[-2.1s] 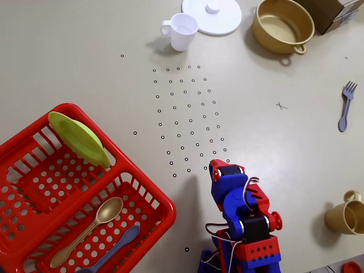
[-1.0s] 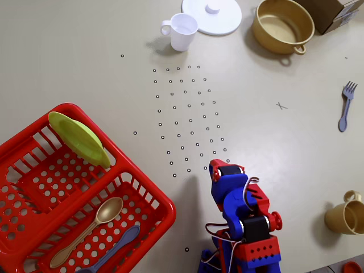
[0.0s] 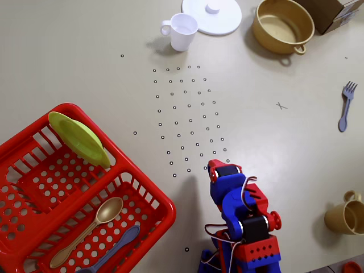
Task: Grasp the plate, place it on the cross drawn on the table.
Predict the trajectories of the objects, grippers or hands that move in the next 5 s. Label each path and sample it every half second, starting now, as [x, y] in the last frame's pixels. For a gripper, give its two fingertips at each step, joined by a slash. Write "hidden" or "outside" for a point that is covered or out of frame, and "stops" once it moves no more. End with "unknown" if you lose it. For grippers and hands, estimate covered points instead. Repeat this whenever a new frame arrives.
green plate: [79, 140] [79, 140] [79, 140] [79, 140] [79, 140] [79, 140] [79, 140] [78, 139] [78, 138] [77, 137] [74, 123]
red and blue gripper: [211, 161]/[209, 166] [195, 150]/[197, 155] [152, 129]/[158, 133] [96, 139]/[106, 140] [76, 143]/[93, 137] [76, 144]/[93, 135] [78, 144]/[94, 135] [80, 148]/[94, 139] [81, 146]/[91, 140] [81, 143]/[88, 140] [81, 128]/[86, 126]

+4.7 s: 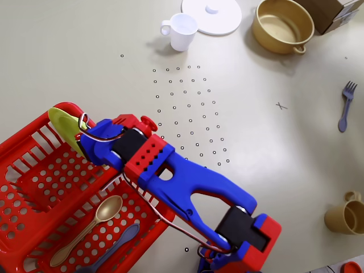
green plate: [77, 136] [73, 114] [87, 86] [177, 44] [242, 53] [278, 64] [285, 80] [287, 95] [287, 96] [283, 99] [282, 101]
red and blue gripper: [81, 142]/[86, 140] [81, 118]/[86, 117] [98, 89]/[104, 90] [190, 51]/[193, 56] [252, 61]/[252, 66] [286, 67]/[285, 73] [291, 81]/[290, 87] [291, 94]/[290, 99] [291, 95]/[290, 100] [287, 103]/[287, 109] [280, 106]/[281, 116]

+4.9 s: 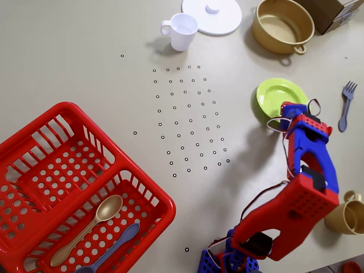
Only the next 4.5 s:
red and blue gripper: [283, 108]/[284, 118] [265, 99]/[265, 109] [247, 91]/[246, 100] [231, 95]/[230, 102] [219, 110]/[216, 113] [213, 135]/[210, 138] [208, 163]/[205, 168] stops

